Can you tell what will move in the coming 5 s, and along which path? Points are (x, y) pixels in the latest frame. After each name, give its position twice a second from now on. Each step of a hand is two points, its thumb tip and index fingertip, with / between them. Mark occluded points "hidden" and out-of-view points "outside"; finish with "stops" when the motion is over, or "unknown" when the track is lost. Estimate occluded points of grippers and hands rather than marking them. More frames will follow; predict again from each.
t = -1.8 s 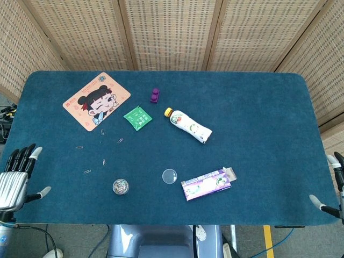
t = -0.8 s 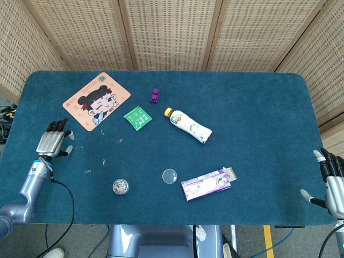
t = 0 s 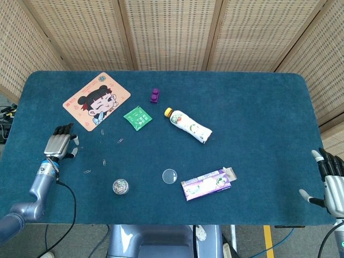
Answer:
silver paper clip: (80, 147) (80, 147) (80, 147) (80, 147) (80, 147) (84, 148) (98, 150) hidden hidden hidden hidden
left robot hand: (76, 149)/(78, 145) (78, 149)/(79, 145) (80, 149)/(81, 146) (80, 149)/(81, 146) (80, 149)/(81, 147) (83, 149)/(84, 148) (98, 151)/(99, 149) (118, 178)/(121, 176) (121, 185)/(123, 183) (118, 188)/(122, 182) (114, 188)/(121, 176)
right robot hand: (300, 190)/(313, 151) (300, 190)/(313, 151) (301, 190)/(314, 151) (302, 190)/(314, 150) (302, 190)/(315, 150) (302, 190)/(315, 150) (302, 190)/(316, 150) (303, 190)/(318, 150) (304, 190)/(319, 150) stops

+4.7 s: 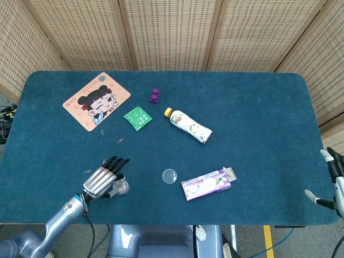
left robot hand: (117, 190)/(121, 182) (112, 188)/(121, 171) (87, 176)/(90, 164) (81, 174)/(83, 166) (79, 168)/(83, 167) (82, 166)/(87, 168) (85, 167)/(90, 170) (84, 170)/(88, 168) (82, 175)/(84, 167) (84, 174)/(85, 169) (87, 174)/(88, 170)

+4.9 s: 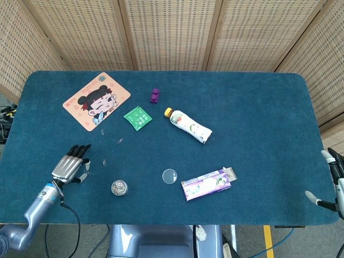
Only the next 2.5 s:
silver paper clip: (87, 172) (88, 172) (88, 172) (92, 171) (103, 176) (113, 185)
left robot hand: (87, 174)/(88, 170) (88, 174)/(89, 171) (88, 174)/(89, 172) (91, 173)/(92, 171) (102, 177)/(104, 175) (112, 186)/(114, 184)

